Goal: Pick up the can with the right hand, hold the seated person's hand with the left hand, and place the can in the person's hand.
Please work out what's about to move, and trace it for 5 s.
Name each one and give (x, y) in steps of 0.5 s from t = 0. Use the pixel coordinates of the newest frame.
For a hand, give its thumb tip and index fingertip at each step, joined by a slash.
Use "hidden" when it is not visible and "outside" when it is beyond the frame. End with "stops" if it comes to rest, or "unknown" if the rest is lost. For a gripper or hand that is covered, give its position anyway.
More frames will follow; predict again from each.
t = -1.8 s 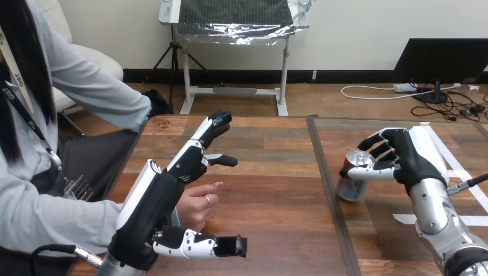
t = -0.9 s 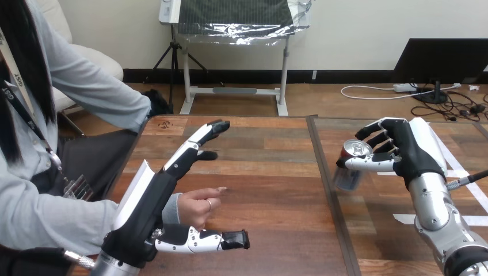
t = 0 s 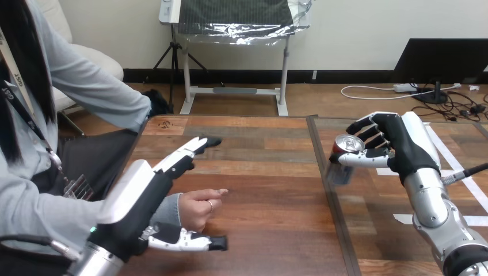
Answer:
red and silver can: (344, 160) (341, 157) (339, 156) (337, 154) (335, 153) (332, 150) (330, 147) stops
left robot hand: (226, 242)/(220, 140) (207, 236)/(213, 150) (197, 226)/(209, 150) (192, 232)/(206, 161) (187, 240)/(202, 172) (183, 247)/(200, 181) (180, 253)/(198, 188) (179, 257)/(196, 193) (177, 255)/(192, 194) (175, 253)/(188, 194) (170, 248)/(182, 193)
right robot hand: (331, 159)/(348, 130) (328, 156)/(344, 127) (326, 155)/(342, 126) (324, 153)/(341, 124) (322, 152)/(339, 123) (320, 150)/(336, 120) (318, 147)/(334, 117) stops
person's hand: (227, 191)/(220, 203) (228, 191)/(221, 203) (227, 192)/(220, 203) (228, 194)/(221, 204) (230, 197)/(221, 207) (232, 201)/(222, 210) (235, 206)/(225, 214) (239, 212)/(228, 219) (241, 217)/(230, 222) (242, 220)/(230, 224) (244, 219)/(232, 224)

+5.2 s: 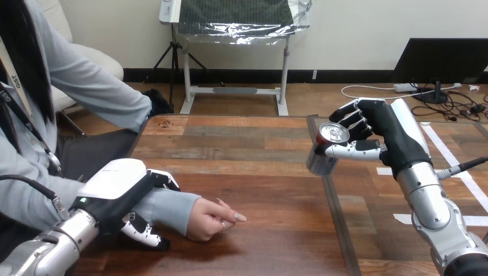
red and silver can: (327, 149) (326, 149) (327, 151) (327, 153) (326, 156) (326, 160) (325, 165) (322, 165) (311, 165) (300, 165) (288, 169)
left robot hand: (168, 246)/(179, 192) (171, 245)/(179, 190) (171, 243)/(178, 189) (172, 242)/(177, 188) (175, 239)/(178, 185) (178, 234)/(181, 179) (183, 229)/(185, 175) (188, 226)/(191, 173) (193, 230)/(197, 178) (197, 233)/(204, 183) (201, 234)/(206, 181)
right robot hand: (316, 150)/(330, 118) (316, 150)/(330, 119) (316, 152)/(330, 120) (316, 153)/(330, 121) (316, 157)/(329, 125) (315, 162)/(328, 129) (313, 165)/(326, 133) (310, 166)/(323, 133) (300, 167)/(312, 134) (291, 168)/(300, 134) (279, 173)/(287, 136)
person's hand: (246, 219)/(233, 223) (248, 215)/(236, 220) (246, 213)/(236, 220) (245, 212)/(236, 219) (246, 207)/(238, 216) (249, 200)/(241, 210) (252, 194)/(246, 204) (255, 191)/(249, 202) (260, 196)/(253, 207) (264, 201)/(257, 213) (258, 173)/(279, 213)

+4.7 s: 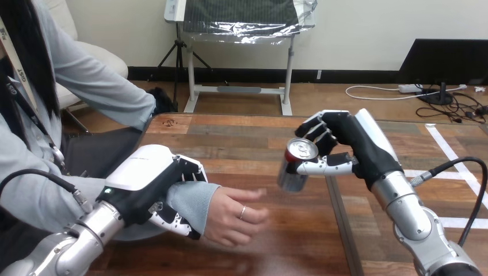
red and silver can: (297, 165) (282, 172) (278, 174) (271, 178) (269, 182) (267, 187) (265, 188) (263, 187) (263, 185) (267, 183) (269, 182)
left robot hand: (199, 236)/(206, 185) (202, 232)/(206, 179) (205, 231)/(208, 178) (209, 229)/(211, 176) (211, 229)/(214, 177) (213, 230)/(217, 177) (215, 230)/(219, 177) (216, 231)/(220, 177) (218, 231)/(224, 175) (223, 230)/(231, 168) (234, 227)/(243, 146)
right robot hand: (287, 168)/(297, 133) (274, 177)/(280, 138) (271, 180)/(276, 140) (263, 185)/(269, 144) (260, 190)/(266, 148) (258, 195)/(264, 153) (256, 197)/(262, 155) (253, 195)/(259, 152) (252, 194)/(256, 145) (251, 192)/(255, 129) (250, 186)/(266, 110)
person's hand: (265, 191)/(268, 213) (254, 162)/(287, 213) (253, 156)/(293, 209) (256, 161)/(296, 201) (256, 167)/(294, 201) (254, 174)/(290, 203) (252, 177)/(288, 203) (250, 176)/(289, 201) (251, 176)/(290, 200) (253, 176)/(292, 199) (255, 175)/(290, 198)

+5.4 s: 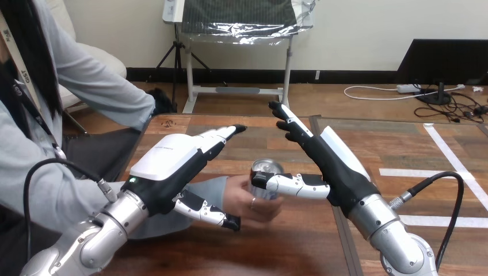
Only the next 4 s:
red and silver can: (265, 183) (247, 191) (219, 190) (207, 189) (203, 188) stops
left robot hand: (239, 224)/(245, 127) (239, 224)/(243, 126) (240, 226)/(241, 126) (245, 230)/(237, 119) (250, 231)/(233, 105) (253, 235)/(232, 93) (254, 241)/(230, 88) (256, 244)/(230, 89) (261, 247)/(234, 94)
right robot hand: (252, 179)/(270, 104) (256, 177)/(271, 108) (258, 177)/(273, 108) (260, 179)/(274, 97) (265, 186)/(277, 86) (275, 199)/(286, 82) (281, 211)/(293, 88) (282, 217)/(295, 96) (279, 221)/(294, 102)
person's hand: (253, 177)/(283, 197) (236, 178)/(263, 204) (207, 177)/(233, 203) (194, 181)/(224, 201) (188, 182)/(220, 200) stops

